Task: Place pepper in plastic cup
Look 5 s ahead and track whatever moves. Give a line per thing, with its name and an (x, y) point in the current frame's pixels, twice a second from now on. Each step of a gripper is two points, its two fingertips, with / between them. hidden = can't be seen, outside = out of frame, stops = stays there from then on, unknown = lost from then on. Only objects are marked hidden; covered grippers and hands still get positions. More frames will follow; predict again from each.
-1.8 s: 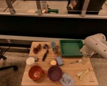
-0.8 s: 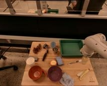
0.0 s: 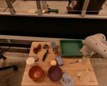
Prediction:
robot's right gripper: (83, 63)/(80, 51) (83, 63)/(80, 51) (83, 63)/(80, 51) (83, 63)/(80, 51) (83, 63)/(80, 51) (83, 63)/(80, 51) (83, 63)/(80, 51) (82, 64)/(79, 52) (80, 66)/(77, 53) (77, 68)/(73, 54) (73, 70)/(69, 57)

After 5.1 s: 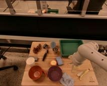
robot's right gripper: (72, 71)/(69, 57) (70, 75)/(66, 60) (65, 77)/(61, 62) (59, 78)/(56, 63) (57, 81)/(54, 65) (56, 82)/(52, 67) (53, 83)/(51, 68) (49, 84)/(47, 69) (45, 84)/(45, 69) (44, 83)/(43, 68) (44, 81)/(43, 69)

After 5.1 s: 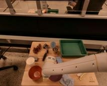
red plastic bowl: (35, 73) (35, 73) (35, 73) (33, 74) (31, 74) (29, 75) (28, 75) stops
robot's right gripper: (44, 81)/(43, 70) (43, 81)/(43, 70) (43, 79)/(42, 69) (41, 80)/(40, 70) (39, 82)/(38, 71) (37, 83)/(36, 73) (38, 82)/(37, 72) (42, 77)/(43, 68) (41, 77)/(42, 67) (40, 78)/(42, 68) (40, 77)/(42, 67)

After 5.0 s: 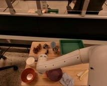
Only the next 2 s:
red chili pepper: (45, 73) (45, 73) (43, 73) (42, 72) (41, 72)
robot's right gripper: (40, 77)/(42, 67) (40, 75)/(42, 66) (40, 75)/(43, 67) (41, 72)/(42, 70) (42, 71)/(42, 70)

